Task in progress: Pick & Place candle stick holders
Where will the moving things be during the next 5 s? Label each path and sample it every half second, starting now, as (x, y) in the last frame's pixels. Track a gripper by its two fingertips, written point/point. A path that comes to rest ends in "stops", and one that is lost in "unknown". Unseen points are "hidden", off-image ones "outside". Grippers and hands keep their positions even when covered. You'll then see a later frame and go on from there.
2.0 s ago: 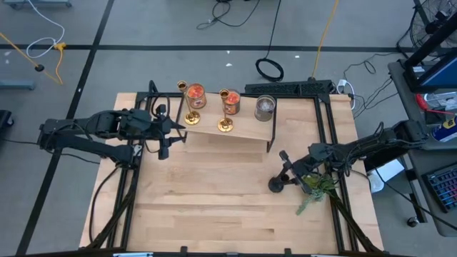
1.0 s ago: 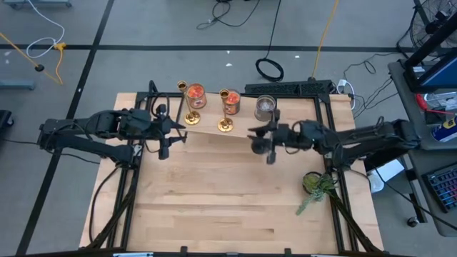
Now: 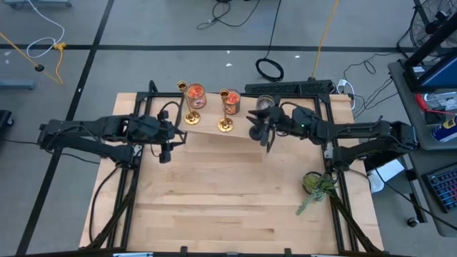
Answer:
robot's left gripper: (185, 134)/(185, 142) (186, 133)/(187, 142) (186, 133)/(187, 142) (187, 131)/(187, 140) (172, 128)/(172, 137) (172, 133)/(172, 142) (173, 136)/(173, 144) (175, 137)/(176, 145) (176, 142)/(176, 151) (179, 143)/(180, 151) (180, 145)/(180, 153)
robot's right gripper: (247, 115)/(249, 110) (248, 114)/(250, 109) (252, 113)/(256, 104) (267, 112)/(271, 101) (280, 136)/(282, 125) (286, 150)/(286, 139) (290, 158)/(289, 147) (289, 160)/(287, 149) stops

